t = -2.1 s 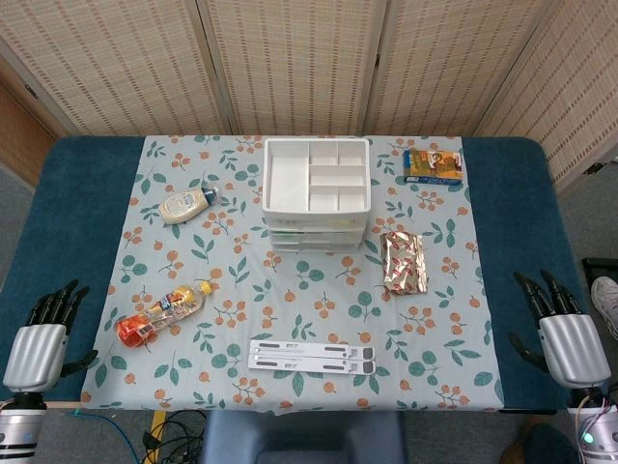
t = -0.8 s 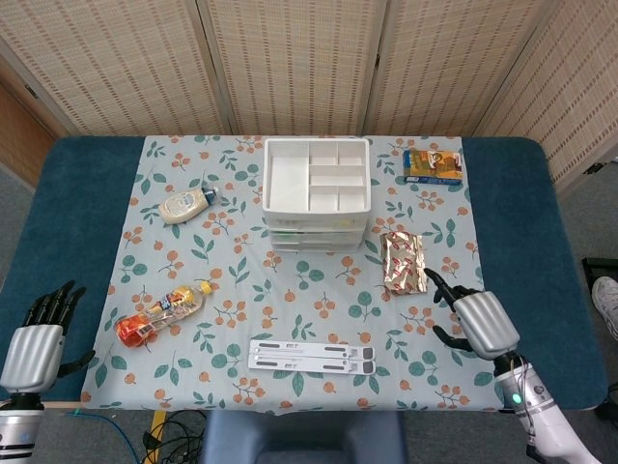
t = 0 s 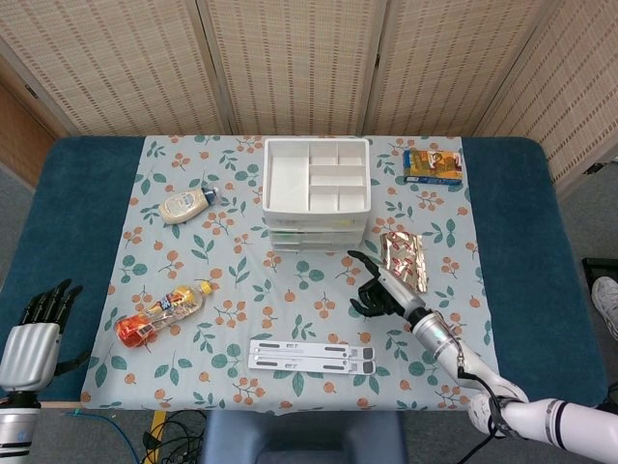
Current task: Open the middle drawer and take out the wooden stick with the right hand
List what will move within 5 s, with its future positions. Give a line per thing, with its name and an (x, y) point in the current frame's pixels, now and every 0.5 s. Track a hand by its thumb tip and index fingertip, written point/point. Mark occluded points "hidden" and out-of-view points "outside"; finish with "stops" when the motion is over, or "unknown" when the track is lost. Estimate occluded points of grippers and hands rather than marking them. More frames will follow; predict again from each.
clear plastic middle drawer: (317, 213) (317, 213) (317, 213) (316, 213) (313, 214) (312, 219) (311, 226) stops
right robot hand: (351, 301)/(349, 252) (324, 281)/(323, 234) (311, 273)/(310, 228) (302, 269)/(301, 227) (299, 269)/(297, 229) (300, 276)/(294, 237) (303, 287)/(295, 248) (314, 298)/(307, 255) (330, 316)/(318, 270) (350, 290)/(337, 243) (350, 284)/(335, 248)

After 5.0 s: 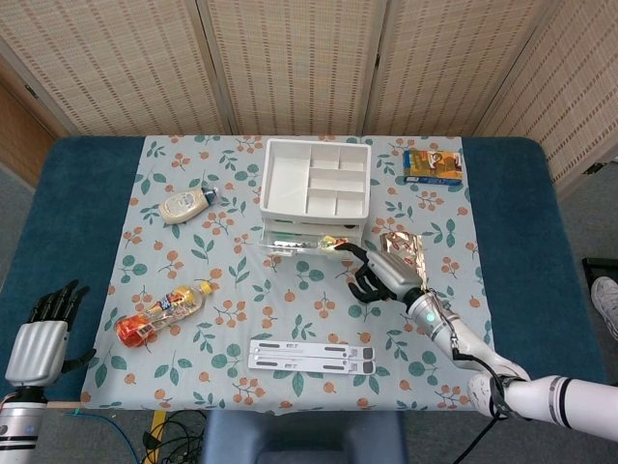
wooden stick: hidden (310, 233) (312, 246) stops
clear plastic middle drawer: (312, 230) (311, 244) (312, 256) stops
left robot hand: (95, 351)/(88, 287) (96, 351)/(89, 287) (96, 351)/(89, 288) (95, 351)/(89, 288) (94, 352)/(88, 288) (94, 353)/(87, 289) (89, 356)/(80, 290) (89, 356)/(80, 290) (87, 356)/(78, 291) (84, 356)/(74, 292) (83, 357)/(73, 292)
right robot hand: (350, 284)/(335, 248) (350, 298)/(334, 268) (354, 312)/(337, 281) (360, 311)/(342, 275) (359, 303)/(339, 260) (349, 285)/(326, 249) (324, 264)/(306, 239) (323, 256)/(308, 239) (322, 254)/(308, 237) (316, 261)/(300, 244) (311, 265)/(296, 237)

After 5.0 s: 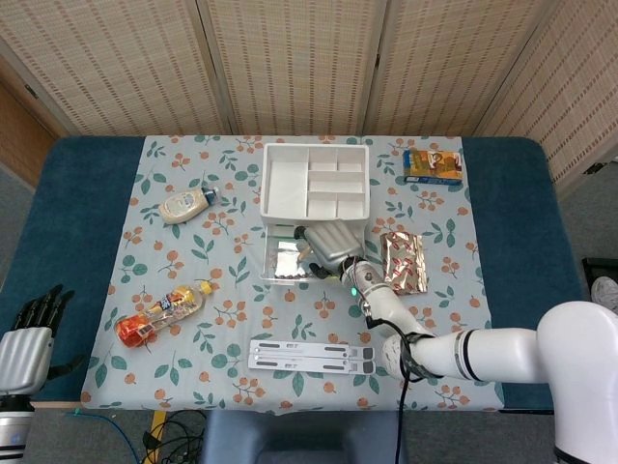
wooden stick: (311, 247) (311, 247) (311, 248) (312, 249) (311, 249) (312, 249) (332, 254) (386, 292) (388, 319) (370, 324) (364, 326)
left robot hand: (83, 357)/(73, 292) (82, 356)/(72, 291) (81, 356)/(71, 291) (80, 356)/(71, 291) (80, 356)/(71, 292) (82, 355)/(73, 292) (88, 353)/(78, 290) (93, 351)/(83, 286) (97, 349)/(90, 285) stops
right robot hand: (311, 265)/(296, 237) (315, 260)/(298, 237) (314, 256)/(298, 236) (314, 254)/(299, 239) (313, 254)/(300, 241) (314, 256)/(301, 244) (329, 262)/(325, 254) (383, 300)/(380, 292) (384, 326)/(381, 319) (371, 325)/(359, 306) (403, 314)/(386, 285)

